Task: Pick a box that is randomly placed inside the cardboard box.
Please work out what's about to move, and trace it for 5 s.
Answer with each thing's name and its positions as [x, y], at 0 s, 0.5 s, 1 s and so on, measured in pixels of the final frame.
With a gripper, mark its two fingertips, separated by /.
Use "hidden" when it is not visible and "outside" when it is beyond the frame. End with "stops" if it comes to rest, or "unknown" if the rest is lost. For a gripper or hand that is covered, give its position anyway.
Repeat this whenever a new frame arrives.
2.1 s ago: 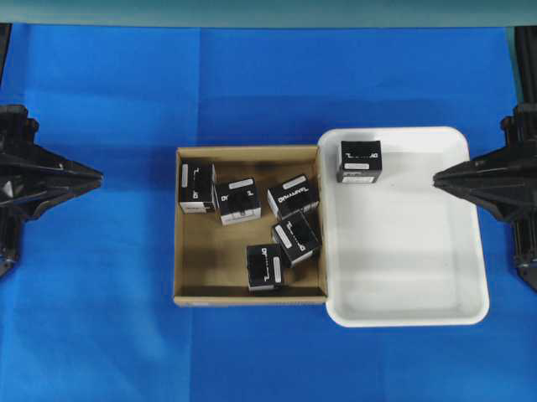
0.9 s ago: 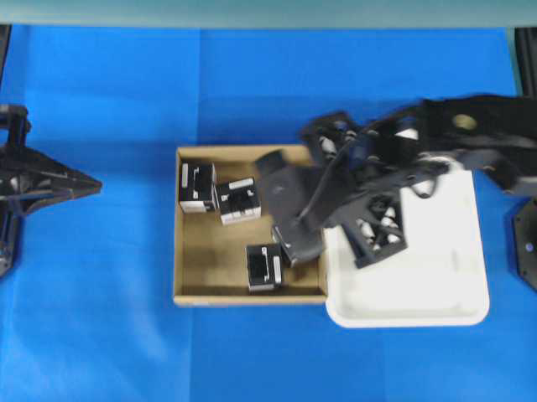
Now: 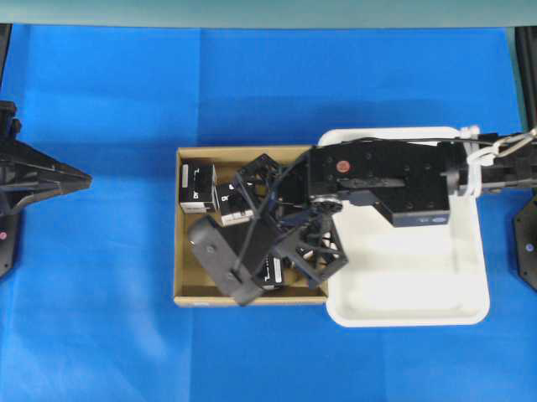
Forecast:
robot's left gripper: [89, 180]/[89, 180] [89, 181]/[89, 181] [86, 193]/[86, 193] [76, 191]/[76, 191] [74, 190]/[74, 190] [73, 190]/[73, 190] [73, 188]/[73, 188] [74, 187]/[74, 187] [75, 188]/[75, 188] [74, 183]/[74, 183] [72, 179]/[72, 179]
robot's right gripper: [270, 240]/[269, 239] [264, 248]/[262, 244] [260, 263]/[258, 251] [251, 285]/[249, 227] [257, 288]/[258, 231] [258, 295]/[255, 238] [259, 296]/[253, 239] [264, 295]/[257, 241] [256, 291]/[251, 240] [240, 280]/[235, 235] [275, 216]/[277, 169]

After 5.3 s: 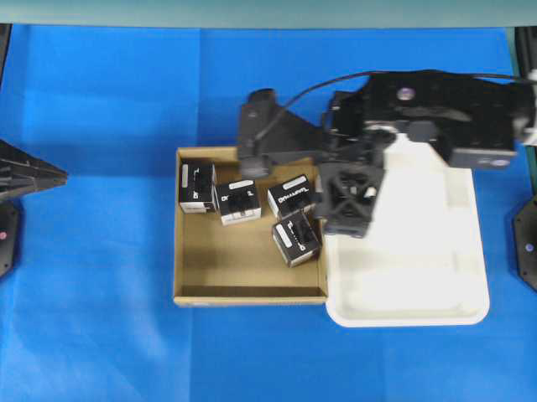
robot's right gripper: [326, 210]/[327, 163] [400, 195]/[403, 150] [407, 185]/[403, 143] [397, 185]/[395, 146] [393, 183]/[398, 134] [381, 153]/[394, 98] [407, 162]/[417, 93] [454, 167]/[458, 89] [453, 186]/[453, 106] [446, 197]/[445, 123] [443, 226]/[436, 156]

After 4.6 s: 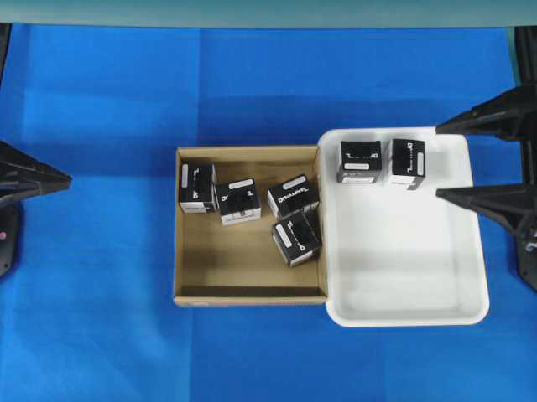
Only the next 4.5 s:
robot's left gripper: [69, 180]/[69, 180] [69, 179]/[69, 179] [67, 176]/[67, 176] [65, 186]/[65, 186] [55, 188]/[55, 188] [49, 180]/[49, 180] [56, 183]/[56, 183] [45, 177]/[45, 177] [61, 184]/[61, 184] [61, 184]/[61, 184]
robot's right gripper: [446, 199]/[444, 126] [442, 228]/[435, 158] [440, 229]/[433, 160] [441, 233]/[434, 164] [442, 233]/[435, 167] [440, 233]/[434, 168] [449, 231]/[443, 164] [454, 232]/[449, 167] stops

